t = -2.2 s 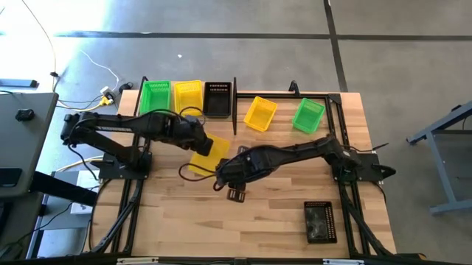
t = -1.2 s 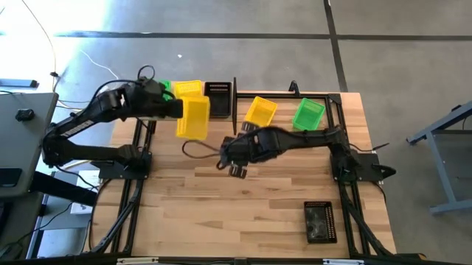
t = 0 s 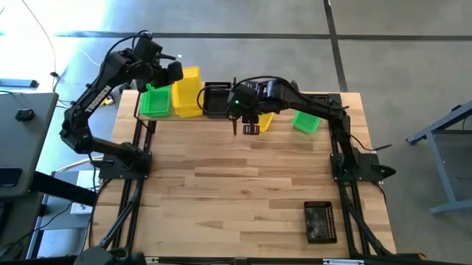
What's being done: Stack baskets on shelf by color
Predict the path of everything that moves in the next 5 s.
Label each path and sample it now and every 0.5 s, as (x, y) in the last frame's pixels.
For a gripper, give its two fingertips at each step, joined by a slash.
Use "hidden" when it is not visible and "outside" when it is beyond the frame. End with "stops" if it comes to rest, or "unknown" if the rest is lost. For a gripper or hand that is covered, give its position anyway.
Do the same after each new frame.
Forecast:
robot's left gripper: (173, 83)/(173, 83) (173, 86)/(173, 85) (172, 85)/(173, 84) (172, 86)/(175, 85) (179, 85)/(181, 85) (195, 110)/(196, 112) (199, 125)/(200, 128) stops
robot's right gripper: (244, 116)/(244, 107) (242, 115)/(242, 106) (242, 115)/(242, 106) (242, 113)/(242, 105) (246, 119)/(247, 111) (248, 148)/(250, 141) (263, 183)/(265, 175) (293, 199)/(296, 191) (314, 225)/(315, 216) (324, 242)/(324, 233) (324, 247)/(324, 238)

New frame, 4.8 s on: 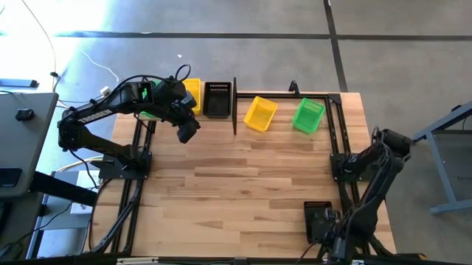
black plastic basket: (320, 222) (320, 222) (316, 219) (296, 210) (271, 179) (250, 143) (246, 98) (249, 66) (243, 61) (232, 76) (224, 87)
robot's left gripper: (199, 125)/(200, 127) (199, 125)/(200, 127) (199, 125)/(200, 127) (197, 122)/(198, 124) (187, 118)/(190, 124) (179, 121)/(182, 127) stops
robot's right gripper: (325, 246)/(325, 237) (325, 246)/(324, 237) (321, 241)/(321, 240) (295, 235)/(295, 235) (265, 205)/(265, 205) (248, 167)/(248, 167) (246, 120)/(246, 120) (251, 86)/(251, 86) (243, 83)/(243, 83) (232, 98)/(232, 98) (225, 110)/(225, 110)

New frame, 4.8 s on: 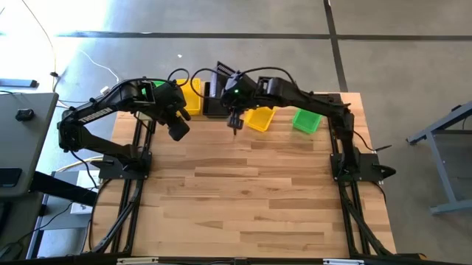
black plastic basket: (224, 84) (223, 92) (221, 95) (219, 97) stops
robot's left gripper: (179, 121)/(183, 126) (179, 121)/(183, 126) (179, 121)/(183, 126) (179, 121)/(183, 126) (179, 121)/(183, 126) (182, 129)/(185, 134) (189, 138)/(190, 144) (189, 145)/(190, 151) (202, 141)/(203, 147) stops
robot's right gripper: (226, 106)/(226, 106) (225, 112)/(225, 112) (227, 112)/(227, 112) (225, 111)/(225, 109) (224, 110)/(225, 106) (234, 111)/(235, 107) (254, 116)/(255, 113) (271, 116)/(271, 113) (288, 109)/(290, 108) (304, 107)/(306, 106) (314, 113)/(319, 113)

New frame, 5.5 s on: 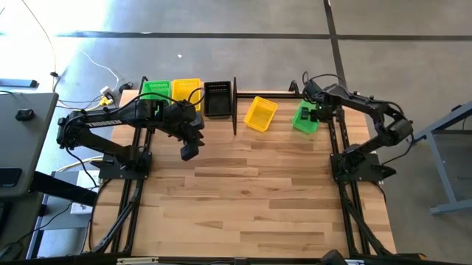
green plastic basket: (308, 116) (304, 117) (295, 122) (279, 131) (263, 140) (248, 148) (235, 154) (231, 152) (227, 151) stops
robot's left gripper: (203, 138)/(204, 145) (203, 138)/(204, 144) (205, 135)/(206, 142) (206, 144)/(206, 151) (214, 156)/(213, 164) (219, 165)/(218, 173) (224, 171)/(223, 178) (227, 170)/(226, 177) (223, 166)/(222, 173) (222, 168)/(222, 168) (219, 169)/(219, 169)
robot's right gripper: (317, 122)/(321, 123) (317, 122)/(317, 122) (308, 120)/(308, 120) (291, 128)/(291, 128) (273, 146)/(273, 146) (253, 153)/(253, 153) (248, 154)/(248, 154) (243, 154)/(243, 154) (238, 155)/(238, 155) stops

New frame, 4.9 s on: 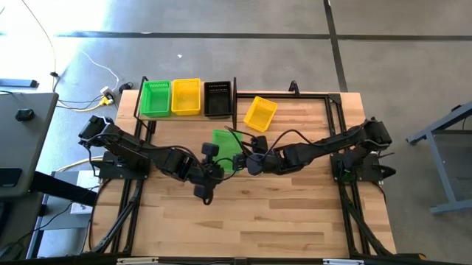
green plastic basket: (226, 151) (217, 146) (196, 129) (167, 104) (154, 93) (154, 92) (155, 92) (155, 94) stops
robot's left gripper: (221, 170)/(221, 170) (213, 167)/(213, 167) (192, 148)/(192, 148) (165, 120)/(165, 120) (150, 110)/(150, 111) (150, 109)/(150, 109) (151, 108)/(151, 108) (152, 108)/(152, 108) (154, 108)/(154, 108) (150, 104)/(151, 109) (144, 104)/(147, 109)
robot's right gripper: (236, 154)/(238, 154) (237, 143)/(243, 142) (241, 138)/(246, 135) (239, 134)/(245, 131) (239, 127)/(244, 124) (239, 128)/(244, 124) (238, 132)/(243, 127) stops

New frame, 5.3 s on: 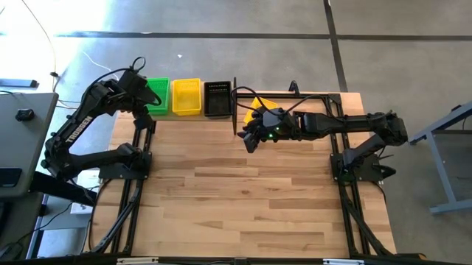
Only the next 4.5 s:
yellow plastic basket: (260, 113) (260, 113) (260, 113) (260, 113) (260, 113) (260, 113) (260, 113) (263, 118) (262, 131) (257, 141)
robot's left gripper: (143, 103)/(146, 109) (148, 98)/(151, 103) (160, 104)/(163, 108) (177, 103)/(179, 107) (193, 109)/(195, 114) (203, 114)/(204, 120) (206, 117)/(208, 123) (206, 117)/(208, 124) (208, 125)/(209, 132) (210, 144)/(209, 151)
robot's right gripper: (237, 134)/(242, 129) (239, 125)/(244, 121) (255, 108)/(260, 104) (274, 95)/(280, 95) (272, 104)/(279, 104) (272, 113)/(278, 113) (270, 116)/(276, 116) (274, 116)/(274, 116) (273, 125)/(273, 125) (268, 137)/(268, 137)

